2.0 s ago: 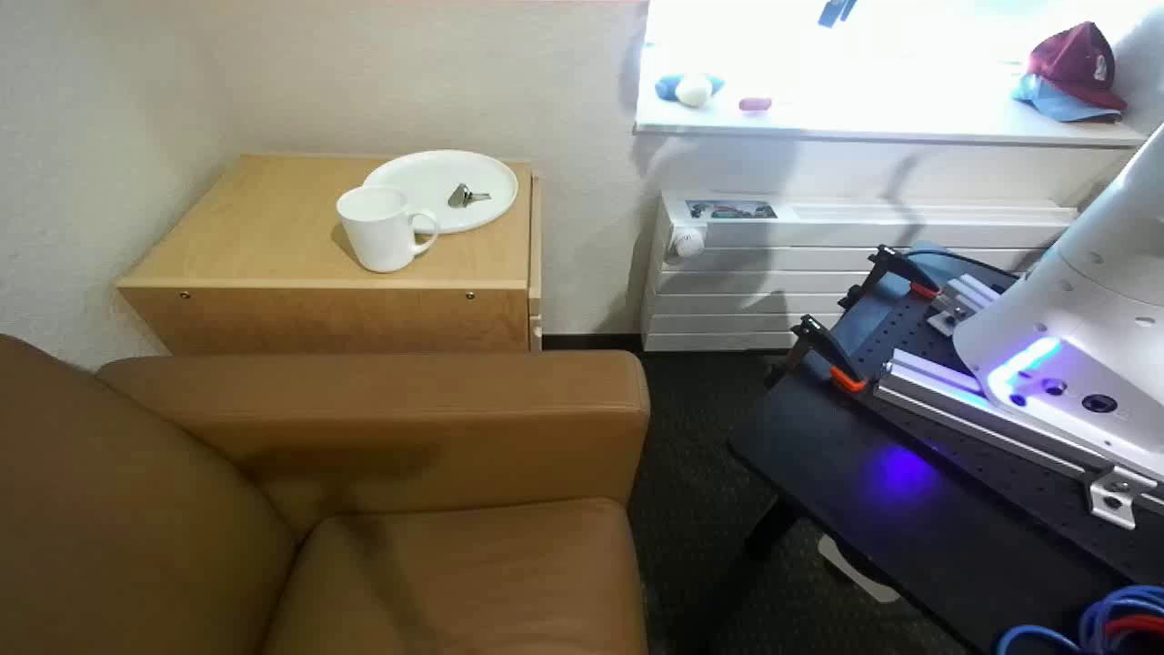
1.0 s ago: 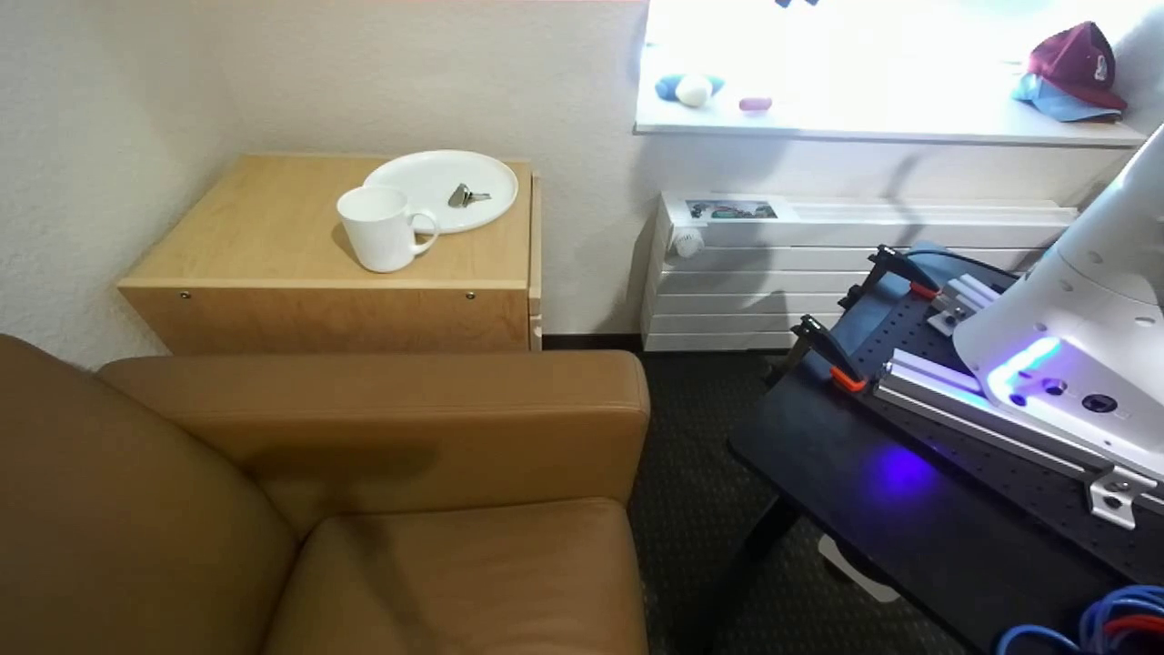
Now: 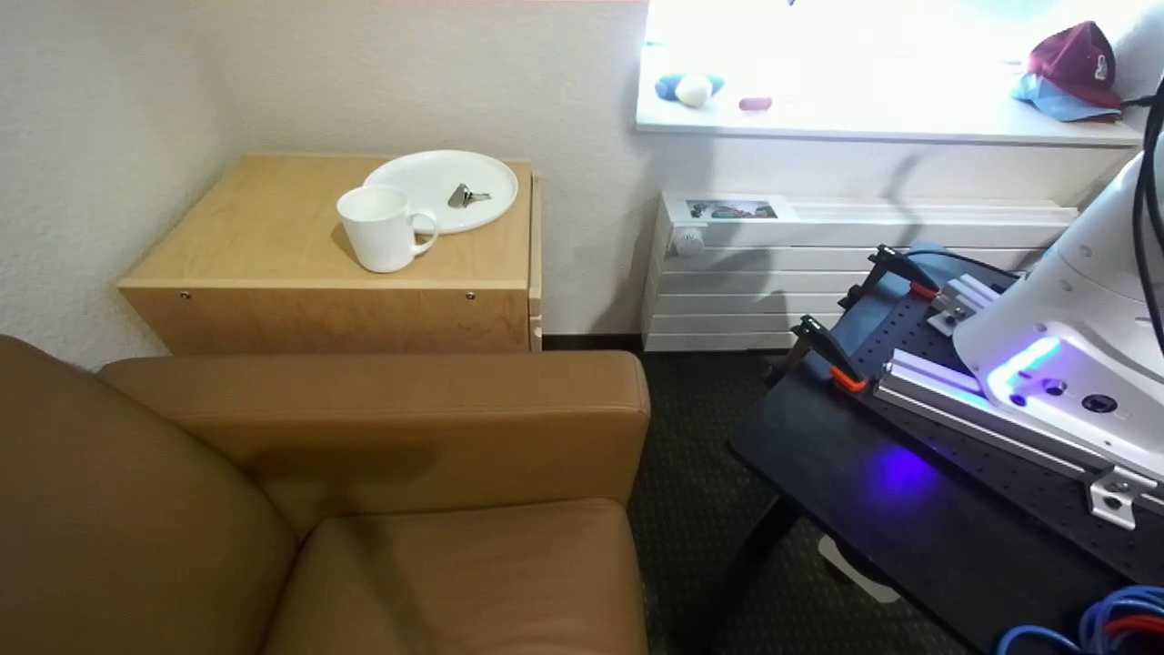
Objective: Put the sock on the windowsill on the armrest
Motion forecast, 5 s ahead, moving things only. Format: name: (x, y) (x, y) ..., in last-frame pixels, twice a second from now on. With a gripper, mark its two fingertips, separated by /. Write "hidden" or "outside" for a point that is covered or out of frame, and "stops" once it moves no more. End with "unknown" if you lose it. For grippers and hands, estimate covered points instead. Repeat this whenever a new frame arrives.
dark sock: (689, 86) (689, 86) (689, 86) (689, 86) (689, 86) (689, 86) (689, 86) (689, 86) (689, 86) (693, 79) (713, 44)
gripper: (787, 1)/outside (773, 18)/(733, 5) (765, 29)/(724, 20) (728, 64)/(696, 47) (735, 44)/(707, 23) (718, 46)/(689, 23) (731, 72)/(703, 53) (728, 81)/(699, 63) (720, 91)/(701, 80) (711, 85)/(707, 82) (718, 49)/(716, 48)

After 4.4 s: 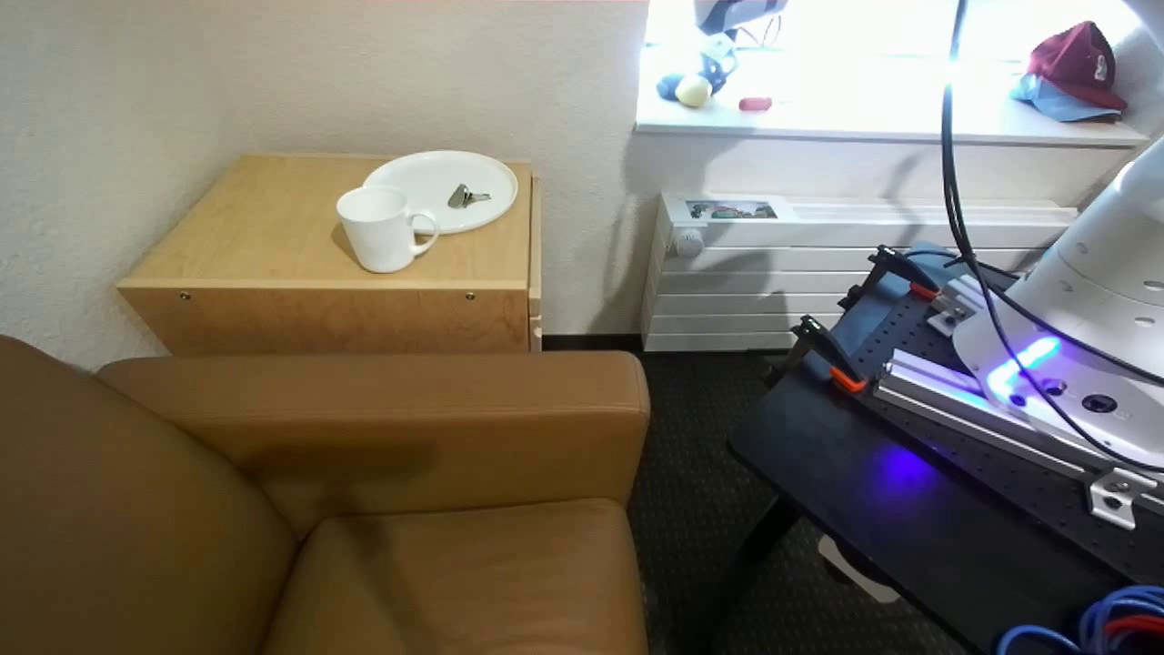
dark sock: (689, 86) (709, 51) (729, 16) hidden hidden (738, 5) (721, 66) (723, 121) (734, 148) (698, 217) (677, 301)
gripper: (713, 87)/(706, 82) (714, 63)/(712, 62) outside outside outside outside (718, 40)/(716, 40) (725, 106)/(724, 107) (732, 111)/(731, 112) (675, 186)/(675, 187) (681, 283)/(682, 285)

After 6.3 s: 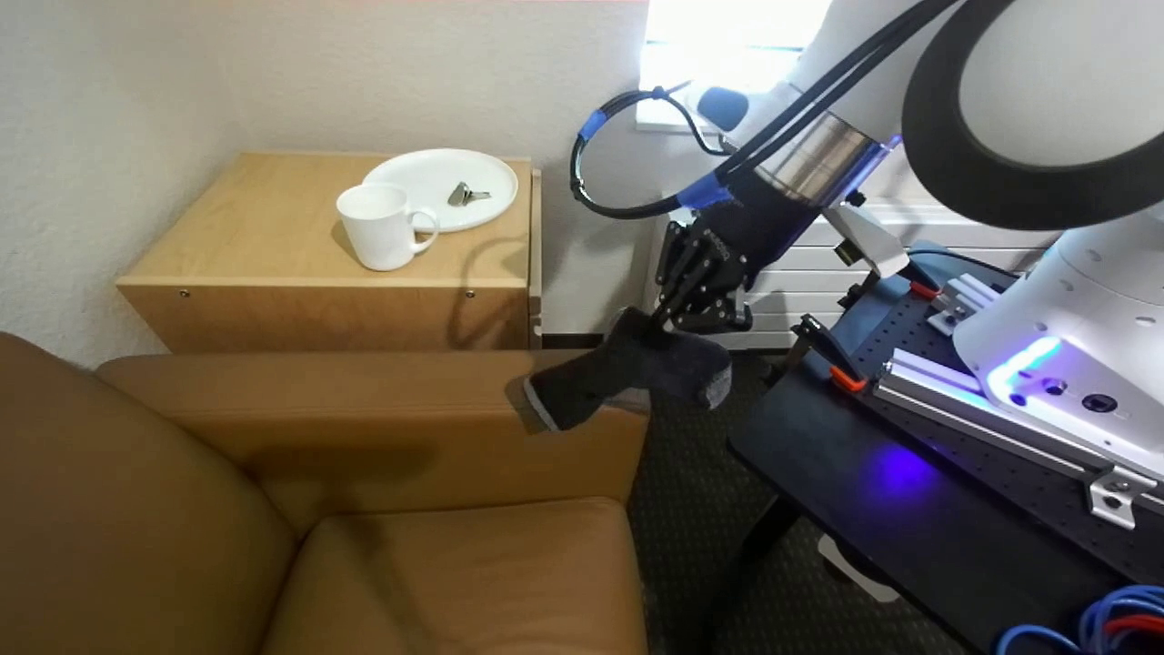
dark sock: (629, 366) (620, 329) (615, 295) (593, 259) (572, 308) (560, 338) (563, 357) (572, 376) (572, 386) stops
gripper: (650, 334)/(652, 337) (626, 291)/(627, 295) (611, 253)/(611, 256) (581, 214)/(581, 216) (562, 281)/(562, 283) (541, 309)/(540, 310) (541, 348)/(541, 350) (561, 356)/(561, 357) (562, 371)/(562, 374) (557, 353)/(551, 374) (619, 331)/(620, 365)

